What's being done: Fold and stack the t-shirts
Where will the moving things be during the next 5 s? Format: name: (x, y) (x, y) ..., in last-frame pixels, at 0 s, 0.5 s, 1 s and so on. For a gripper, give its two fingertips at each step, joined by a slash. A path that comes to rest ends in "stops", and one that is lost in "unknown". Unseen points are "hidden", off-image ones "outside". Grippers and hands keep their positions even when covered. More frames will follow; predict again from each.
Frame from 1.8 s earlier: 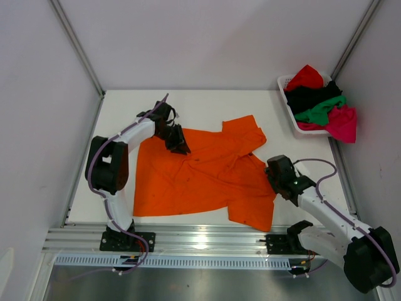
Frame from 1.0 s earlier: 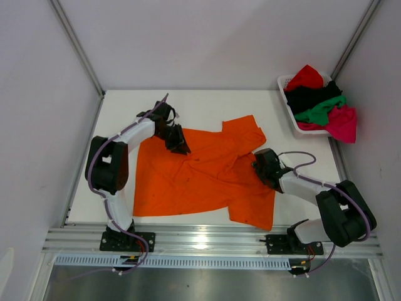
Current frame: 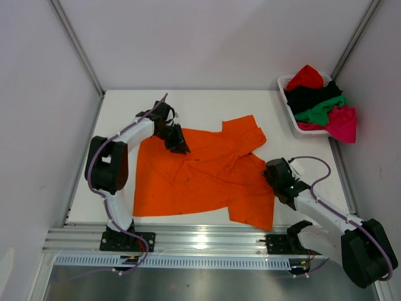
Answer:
robot's left gripper: (187, 153)/(189, 152) (188, 153)/(191, 152) (189, 151)/(192, 150) (190, 152)/(192, 150) (190, 151)/(193, 150) (189, 151)/(192, 149) (186, 151)/(189, 150) (184, 154)/(187, 153) (184, 158)/(187, 157) (184, 160)/(187, 159) (189, 163)/(192, 162)
robot's right gripper: (267, 170)/(275, 179) (244, 131)/(254, 136) (224, 117)/(234, 121) (226, 112)/(235, 118) (234, 117)/(241, 124) (228, 109)/(235, 115) (218, 105)/(225, 111) (209, 107)/(216, 111) (204, 107)/(211, 111) (212, 105)/(220, 108) (216, 105)/(225, 107)

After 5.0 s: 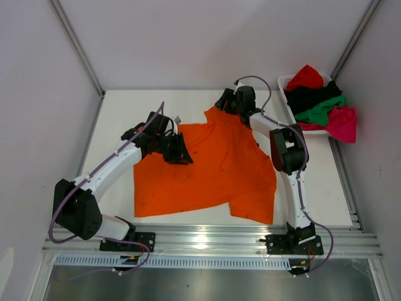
orange t-shirt: (205, 168) (205, 168) (205, 168) (207, 167) (215, 164) stops
robot's left gripper: (189, 163)/(192, 162) (190, 164)/(194, 162) (189, 163)/(193, 162) (188, 162)/(191, 161) (187, 162)/(191, 161) (187, 152)/(192, 151) stops
robot's right gripper: (216, 105)/(225, 107) (220, 113)/(231, 116) (227, 131)/(238, 135) (231, 133)/(241, 138) (245, 131)/(254, 137) (236, 130)/(245, 134) (232, 91)/(242, 96) (239, 118)/(248, 124) (247, 132)/(257, 139) (250, 161)/(260, 169) (247, 172)/(257, 180)

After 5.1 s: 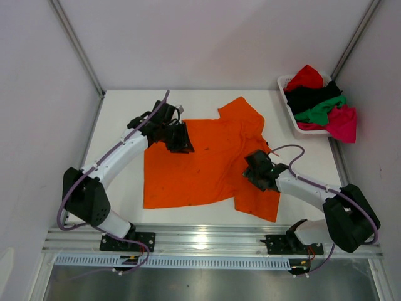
robot's left gripper: (190, 152)/(194, 151) (189, 151)/(193, 150) (188, 151)/(193, 150) (188, 152)/(193, 151) (188, 153)/(193, 152) (179, 154)/(194, 149) (179, 144)/(193, 139) (181, 146)/(193, 142) (179, 151)/(191, 146) (177, 151)/(189, 147) (175, 152)/(187, 148)
robot's right gripper: (247, 174)/(257, 182) (250, 182)/(259, 191) (255, 189)/(264, 198) (248, 166)/(260, 171) (240, 112)/(255, 120) (250, 101)/(265, 113) (243, 110)/(259, 120) (241, 88)/(254, 99) (248, 95)/(255, 108) (242, 99)/(248, 111) (247, 110)/(249, 112)

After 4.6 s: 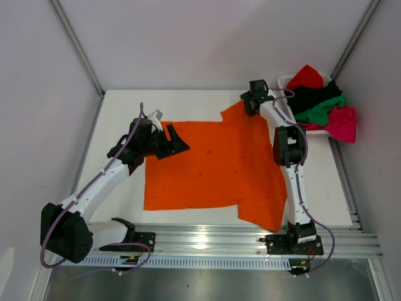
robot's left gripper: (176, 152)/(189, 147) (175, 152)/(187, 148) (173, 153)/(186, 148) (174, 152)/(186, 148) (175, 155)/(187, 150) (178, 155)/(189, 152) (177, 156)/(189, 152) (177, 158)/(188, 154) stops
robot's right gripper: (242, 100)/(247, 110) (249, 111)/(249, 112) (250, 113)/(250, 113) (251, 116)/(251, 117) (245, 113)/(249, 116) (245, 97)/(250, 101) (244, 91)/(250, 93) (251, 101)/(257, 102) (251, 104)/(257, 103) (248, 104)/(253, 103) (247, 107)/(253, 106)

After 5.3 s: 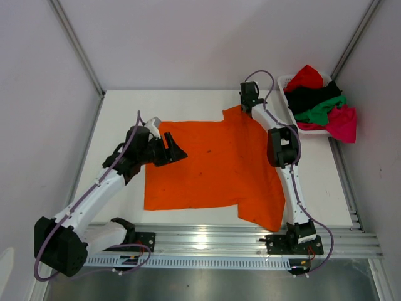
robot's left gripper: (175, 158)/(186, 155) (175, 158)/(187, 155) (177, 160)/(188, 156) (179, 162)/(190, 158) (180, 164)/(191, 161) (166, 144)/(180, 139) (162, 129)/(174, 123) (164, 132)/(175, 126) (166, 135)/(177, 130) stops
robot's right gripper: (250, 107)/(250, 107) (249, 111)/(249, 111) (244, 113)/(244, 113) (247, 110)/(247, 110) (244, 119)/(244, 119) (240, 127)/(240, 127) (244, 132)/(249, 132) (236, 130)/(249, 132) (249, 114)/(260, 120) (246, 125)/(256, 131) (243, 140)/(252, 147)

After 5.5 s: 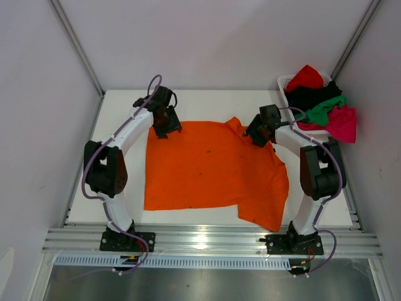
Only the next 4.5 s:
robot's left gripper: (168, 137)/(179, 132) (168, 137)/(179, 132) (168, 137)/(179, 132) (169, 139)/(180, 134) (169, 140)/(180, 135) (170, 140)/(180, 136) (170, 141)/(181, 136) (170, 141)/(181, 136) (169, 140)/(181, 136) (160, 127)/(171, 122)

